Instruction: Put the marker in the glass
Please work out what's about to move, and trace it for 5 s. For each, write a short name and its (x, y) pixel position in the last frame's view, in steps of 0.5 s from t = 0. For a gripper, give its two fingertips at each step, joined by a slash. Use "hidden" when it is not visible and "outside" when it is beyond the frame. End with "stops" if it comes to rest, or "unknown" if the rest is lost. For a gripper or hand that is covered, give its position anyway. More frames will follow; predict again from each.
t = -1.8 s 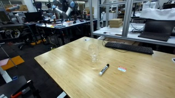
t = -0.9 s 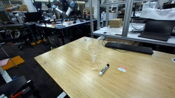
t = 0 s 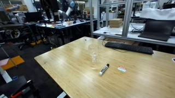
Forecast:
gripper: (58, 20)/(51, 19) (67, 26)/(58, 25) (70, 28)/(60, 27) (86, 41)/(74, 38) (96, 55)/(85, 51) (99, 63)/(89, 58) (99, 63)/(89, 58) (103, 63)/(92, 58) (109, 64)/(98, 59) (110, 63)/(98, 59) (108, 65)/(98, 60)

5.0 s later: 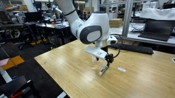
black and white marker: (104, 70) (104, 70) (104, 70) (104, 69) (105, 59) (105, 49) (100, 49) (94, 48) (92, 44) (89, 40) (88, 39)
clear stemmed glass: (94, 52) (94, 52) (94, 52) (94, 52) (94, 52) (94, 52) (91, 52) (90, 52) stops
gripper: (108, 65)/(98, 60) (111, 68)/(102, 63) (109, 68)/(105, 65) (109, 67)/(107, 66) (108, 58)/(107, 57) (114, 43)/(112, 42) (97, 47)/(96, 47) (99, 48)/(97, 47) (91, 44)/(89, 43) (93, 39)/(91, 39) (93, 40)/(91, 39)

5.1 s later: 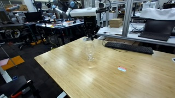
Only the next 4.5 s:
black and white marker: (88, 39) (82, 34) (84, 35) (87, 37) (87, 39) (87, 40) (89, 48) stops
gripper: (92, 40)/(90, 40) (85, 37)/(83, 36) (90, 40)/(87, 39) (89, 41)/(87, 40) (87, 44)/(85, 43) (88, 45)/(86, 44) (92, 45)/(85, 43) (99, 31)/(89, 31) (98, 29)/(88, 29) (95, 31)/(86, 31)

